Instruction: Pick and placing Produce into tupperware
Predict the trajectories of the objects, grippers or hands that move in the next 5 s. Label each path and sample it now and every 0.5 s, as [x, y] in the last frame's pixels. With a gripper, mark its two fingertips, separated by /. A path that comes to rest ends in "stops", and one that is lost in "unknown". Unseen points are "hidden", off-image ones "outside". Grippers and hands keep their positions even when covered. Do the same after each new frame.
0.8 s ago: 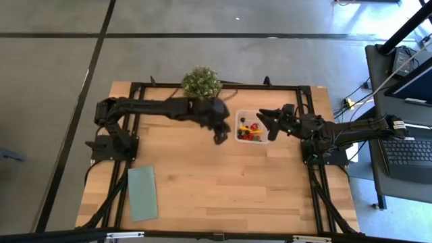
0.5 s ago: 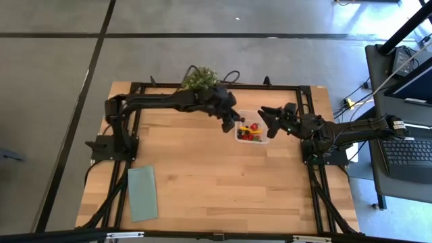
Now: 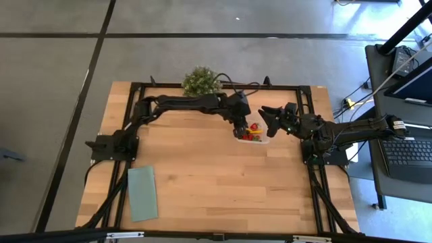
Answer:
robot's left gripper: [246, 122]/[247, 125] [245, 127]/[246, 130] [246, 126]/[247, 130] [246, 121]/[247, 127] [225, 74]/[227, 81] [175, 82]/[179, 88] [159, 99]/[162, 104] [156, 105]/[159, 111] [161, 108]/[163, 113] [166, 114]/[168, 118] [166, 115]/[169, 119]
robot's right gripper: [259, 110]/[262, 107] [259, 110]/[262, 107] [259, 110]/[262, 107] [259, 110]/[262, 107] [262, 99]/[265, 95] [267, 97]/[270, 92] [277, 97]/[281, 92] [279, 98]/[282, 93] [281, 102]/[284, 97] stops

